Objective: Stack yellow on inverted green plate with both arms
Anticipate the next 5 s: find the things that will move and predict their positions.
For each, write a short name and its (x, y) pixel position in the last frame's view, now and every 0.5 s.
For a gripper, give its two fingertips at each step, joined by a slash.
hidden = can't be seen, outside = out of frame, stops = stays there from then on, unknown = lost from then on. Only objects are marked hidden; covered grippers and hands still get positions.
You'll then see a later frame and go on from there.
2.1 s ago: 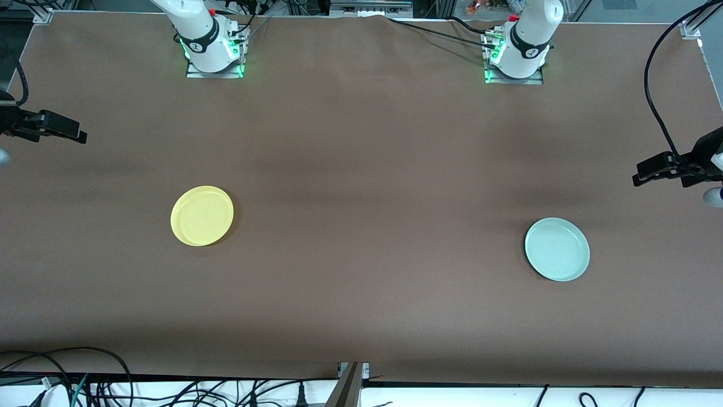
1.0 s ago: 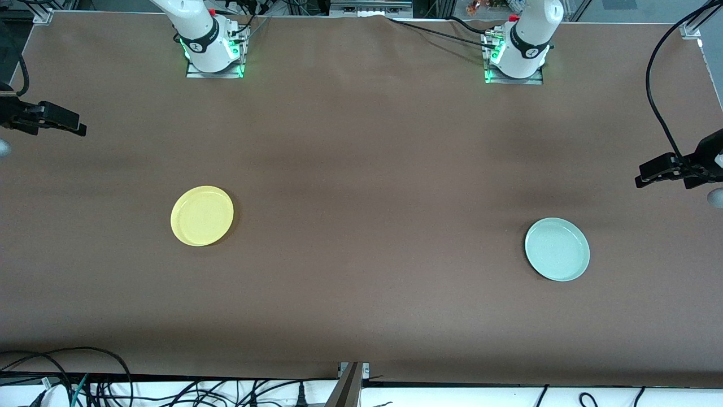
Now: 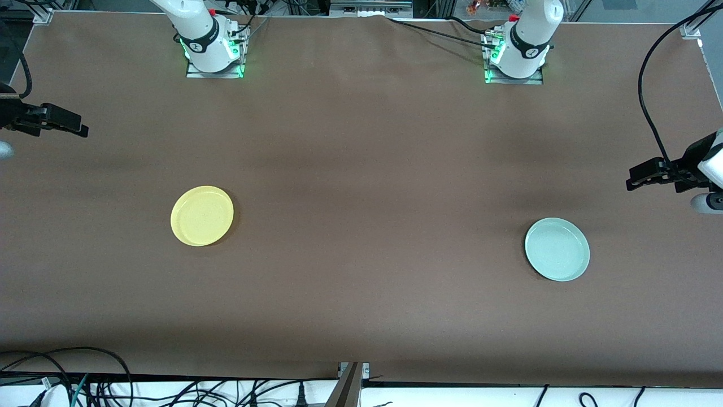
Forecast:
robot's left gripper: (629, 185)/(674, 188) (627, 196)/(672, 198) (621, 201)/(666, 204) (598, 214)/(640, 217) (593, 225)/(633, 227) (592, 240)/(628, 241) (573, 246)/(606, 249) (566, 249)/(597, 252) (574, 250)/(601, 253) (578, 252)/(592, 254) (585, 256)/(587, 256)
robot's right gripper: (41, 132)/(84, 133) (42, 133)/(86, 134) (46, 137)/(89, 138) (48, 139)/(91, 140) (49, 140)/(92, 141) (49, 141)/(92, 141) (55, 153)/(97, 154) (85, 183)/(123, 184) (117, 209)/(150, 211) (138, 213)/(168, 215) (151, 215)/(179, 217)

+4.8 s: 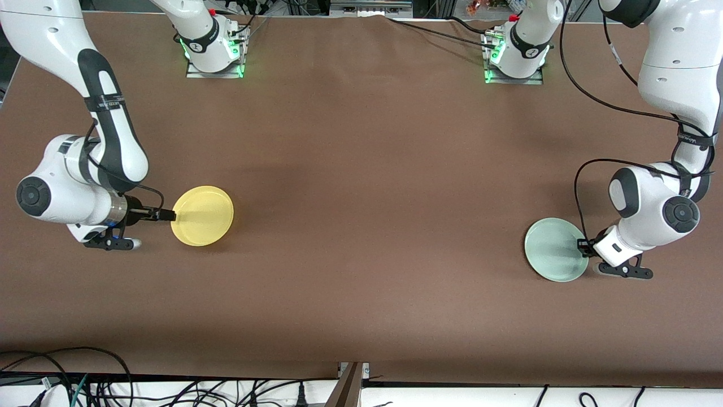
yellow plate: (202, 216) (202, 216) (202, 216) (202, 216) (200, 219) (198, 223) (196, 226) (198, 227) (201, 226) (205, 225) (216, 223)
pale green plate: (557, 249) (554, 253) (514, 248) (472, 243) (439, 238) (408, 232) (378, 226) (368, 218) (364, 209) (360, 201) (356, 198)
robot's left gripper: (584, 255)/(586, 255) (586, 258)/(587, 258) (569, 262)/(570, 262) (509, 249)/(510, 249) (451, 219)/(452, 219) (418, 218)/(419, 218) (387, 214)/(388, 214) (371, 198)/(371, 198) (369, 189)/(370, 189) (360, 181)/(360, 180) (346, 165)/(352, 158)
robot's right gripper: (144, 215)/(173, 218) (158, 214)/(183, 215) (161, 215)/(180, 215) (173, 215)/(174, 215) (173, 220)/(173, 220) (170, 226)/(171, 226) (164, 227)/(164, 227) (163, 229)/(164, 229) (166, 229)/(166, 229) stops

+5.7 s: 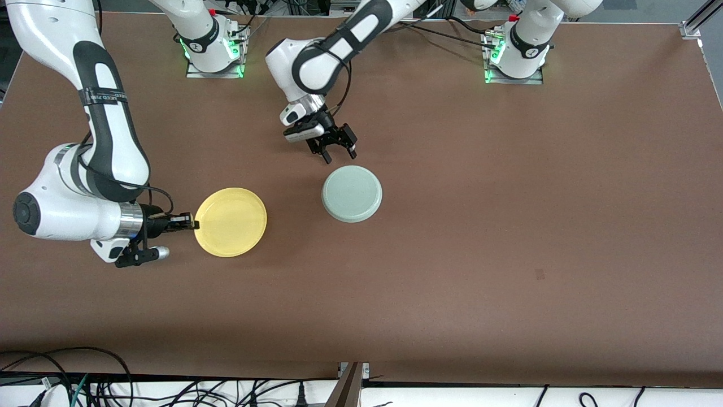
yellow plate: (230, 222) (261, 218) (302, 216) (334, 209) (348, 204) (351, 201) (351, 196) stops
robot's left gripper: (332, 161)/(354, 157) (330, 171)/(360, 168) (369, 183)/(406, 181) (449, 198)/(491, 198) (533, 173)/(582, 175) (605, 157)/(654, 160) (612, 150)/(660, 152) (622, 155)/(671, 156) stops
robot's right gripper: (196, 226)/(196, 226) (228, 222)/(229, 222) (270, 221)/(271, 220) (304, 214)/(305, 214) (317, 206)/(318, 206) (320, 203)/(320, 203) (320, 200)/(321, 200) (321, 195)/(321, 195) (321, 194)/(323, 193) (303, 204)/(326, 199) (213, 224)/(246, 219)

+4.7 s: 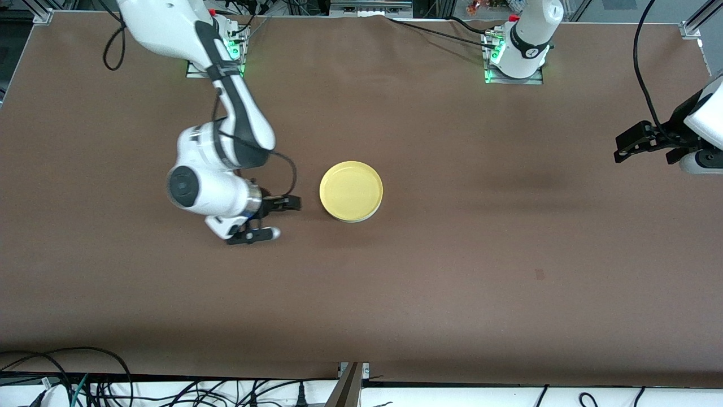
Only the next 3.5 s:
robot's left gripper: (618, 158)/(666, 159) (618, 158)/(666, 159) (618, 158)/(666, 159) (609, 155)/(656, 157) (604, 161)/(650, 163) (611, 164)/(657, 165) stops
robot's right gripper: (269, 212)/(298, 207) (186, 226)/(221, 220) (131, 209)/(169, 207) (80, 184)/(121, 183) (58, 148)/(100, 146) (54, 140)/(96, 139) (49, 139)/(93, 139) (58, 136)/(101, 137)

